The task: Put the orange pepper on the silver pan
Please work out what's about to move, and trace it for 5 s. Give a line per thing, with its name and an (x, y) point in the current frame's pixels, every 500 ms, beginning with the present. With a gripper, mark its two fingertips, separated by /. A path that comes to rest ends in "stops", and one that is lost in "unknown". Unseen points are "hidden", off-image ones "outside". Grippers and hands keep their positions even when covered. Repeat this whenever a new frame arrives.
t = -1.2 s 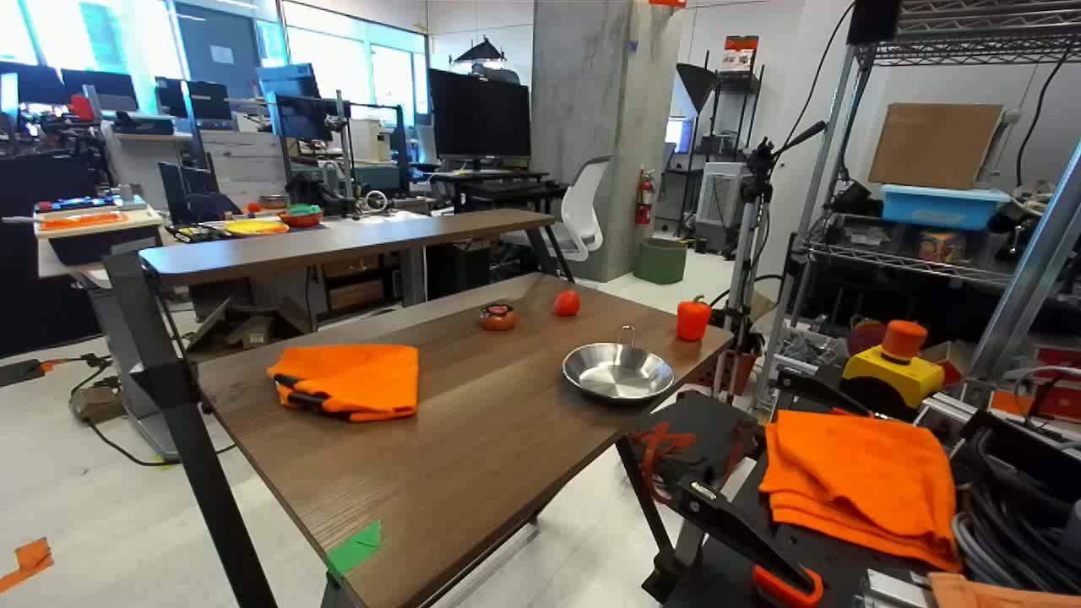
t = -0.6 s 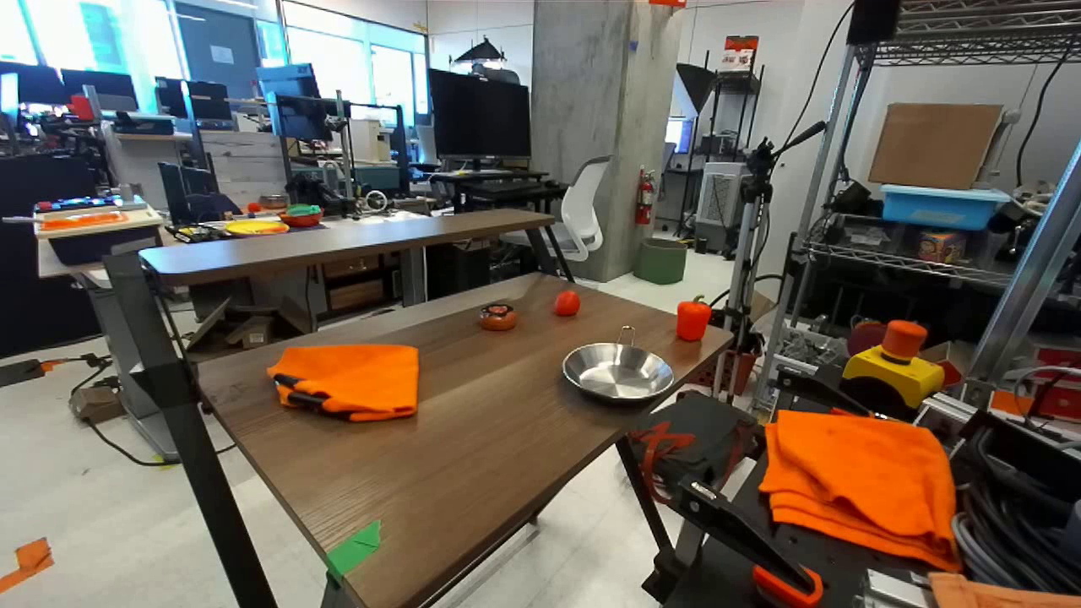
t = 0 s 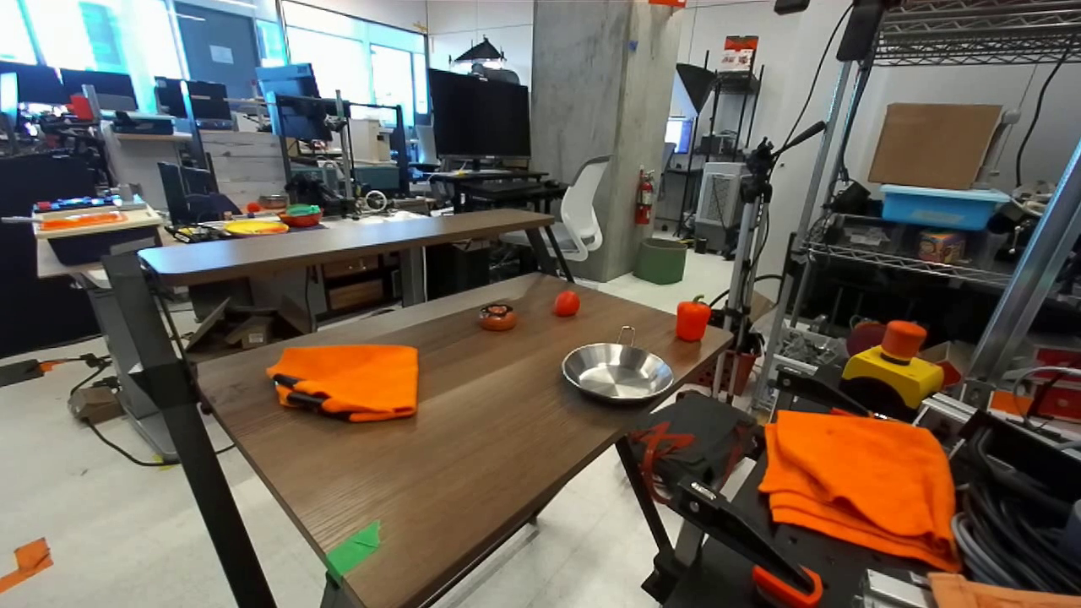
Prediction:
orange bell pepper: (692, 319) (692, 319) (692, 319) (692, 319) (692, 319) (692, 319) (691, 320) (687, 310) (662, 289) (617, 265) (604, 278)
gripper: (850, 58)/(794, 16) (824, 100)/(772, 75) (777, 179)/(726, 172) (739, 225)/(689, 226) (720, 265)/(671, 271) (714, 290)/(665, 299) (703, 306)/(661, 315) (699, 306)/(675, 313) (671, 248)/(645, 252) (608, 227)/(578, 227) (615, 267)/(586, 268)

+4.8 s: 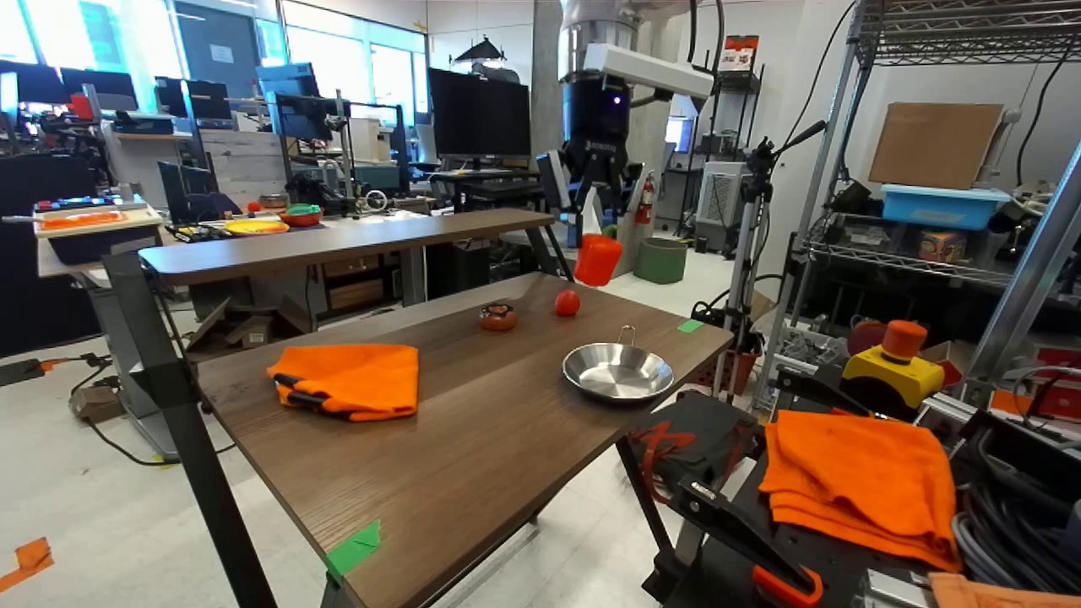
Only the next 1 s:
orange bell pepper: (598, 258) (611, 306) (608, 339)
gripper: (607, 249)/(578, 249) (618, 295)/(590, 298) (615, 327)/(588, 331)

